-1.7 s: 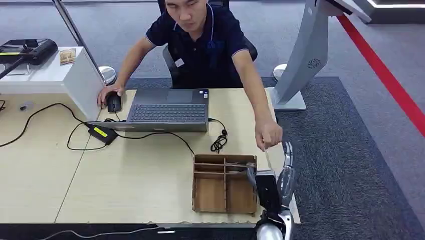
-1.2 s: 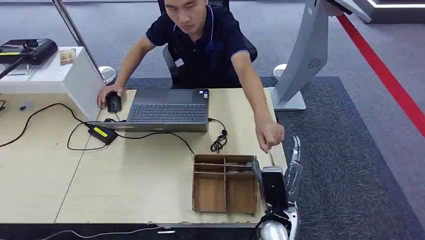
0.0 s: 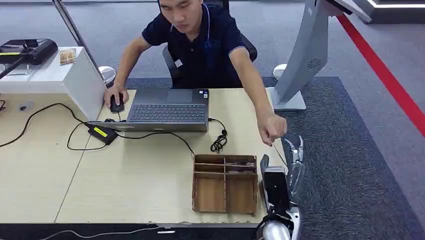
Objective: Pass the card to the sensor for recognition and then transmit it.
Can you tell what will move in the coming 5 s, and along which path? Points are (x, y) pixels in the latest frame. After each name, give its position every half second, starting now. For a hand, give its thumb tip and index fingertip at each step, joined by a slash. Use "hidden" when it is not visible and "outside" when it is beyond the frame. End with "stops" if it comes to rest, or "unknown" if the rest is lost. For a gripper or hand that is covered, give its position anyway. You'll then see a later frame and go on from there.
yellow printed hotel card: (280, 155) (279, 160) (279, 164) (278, 171) (277, 180) (277, 184) (276, 181) (276, 178) (269, 171) (251, 159) (236, 153)
grey robot hand: (266, 155)/(284, 138) (269, 161)/(279, 149) (272, 166)/(274, 159) (273, 174)/(272, 169) (273, 182)/(274, 178) (273, 186)/(273, 182) (272, 183)/(271, 178) (271, 180)/(268, 174) (264, 175)/(260, 168) (248, 167)/(244, 156) (233, 164)/(229, 151)
human hand on the left: (125, 101)/(118, 105) (125, 101)/(117, 105) (124, 101)/(117, 105) (124, 101)/(117, 105) (124, 101)/(116, 105) (124, 101)/(115, 105) (124, 101)/(114, 104) (124, 101)/(112, 104) (124, 100)/(110, 104) (123, 98)/(107, 104) (122, 96)/(105, 104)
human hand on the right: (270, 145)/(274, 141) (260, 134)/(264, 132) (250, 123)/(254, 124) (245, 116)/(248, 119) (243, 113)/(246, 116) (242, 111)/(245, 115) (242, 111)/(245, 115) (242, 111)/(245, 115) (242, 112)/(245, 116) (242, 115)/(245, 119) (239, 117)/(243, 121)

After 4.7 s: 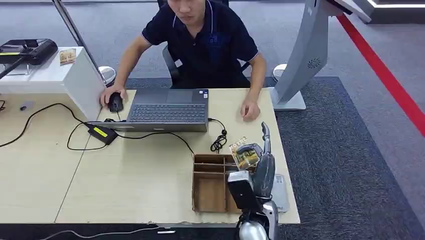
yellow printed hotel card: (244, 154) (231, 153) (227, 154) (230, 149) (234, 143) (237, 128) (231, 80) (225, 31) (225, 15) hidden hidden
grey robot hand: (242, 164)/(237, 151) (228, 164)/(223, 151) (224, 165)/(219, 151) (226, 159)/(223, 146) (229, 152)/(227, 140) (230, 145)/(233, 132) (226, 140)/(242, 121) (223, 136)/(251, 109) (224, 140)/(258, 112) (237, 149)/(276, 124) (251, 155)/(292, 129)
human hand on the right: (242, 116)/(245, 120) (237, 118)/(242, 122) (225, 108)/(228, 116) (224, 110)/(227, 119) (227, 115)/(230, 126) (227, 112)/(230, 122) (223, 75)/(224, 77) (218, 37)/(217, 33) (222, 27)/(225, 17) (230, 32)/(239, 20) (230, 33)/(240, 21)

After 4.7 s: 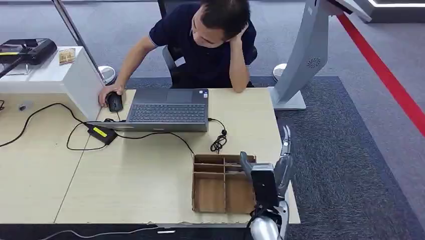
grey robot hand: (243, 152)/(285, 127) (256, 157)/(297, 130) (261, 164)/(297, 136) (254, 168)/(284, 135) (246, 174)/(269, 137) (238, 178)/(259, 141) (232, 182)/(249, 145) (231, 185)/(247, 147) (232, 184)/(246, 148) (234, 181)/(248, 145) (235, 178)/(250, 144)
human hand on the right: (232, 32)/(242, 23) (228, 33)/(238, 19) (226, 31)/(236, 17) (226, 29)/(236, 15) (227, 27)/(237, 13) (227, 24)/(234, 13) (227, 21)/(231, 12) stops

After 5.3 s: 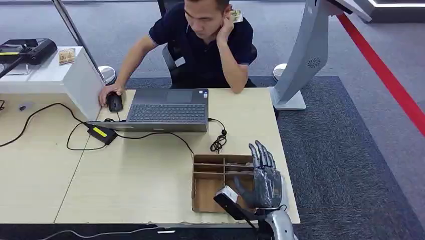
grey robot hand: (236, 177)/(250, 144) (237, 175)/(251, 143) (237, 175)/(250, 144) (236, 175)/(248, 145) (235, 176)/(248, 145) (237, 177)/(248, 148) (238, 177)/(246, 152) (239, 175)/(246, 153) (240, 175)/(246, 158) (239, 173)/(244, 156) (239, 172)/(242, 155)

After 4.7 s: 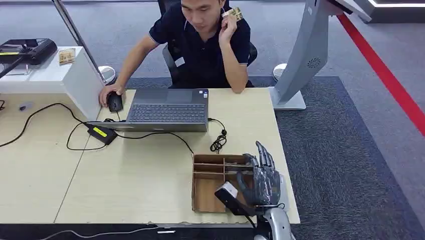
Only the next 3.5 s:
yellow printed hotel card: (232, 16) (232, 16) (232, 15) (232, 15) (232, 15) (235, 20) (241, 30) (247, 41)
grey robot hand: (239, 172)/(243, 155) (239, 172)/(242, 155) (239, 171)/(241, 155) (239, 171)/(242, 157) (240, 171)/(243, 158) (242, 171)/(244, 159) (246, 170)/(247, 160) (250, 170)/(250, 162)
human hand on the right: (224, 22)/(228, 15) (223, 22)/(228, 15) (223, 22)/(228, 15) (223, 22)/(228, 15) (223, 22)/(228, 15) (226, 27)/(231, 20) (232, 39)/(239, 32) (237, 51)/(246, 44)

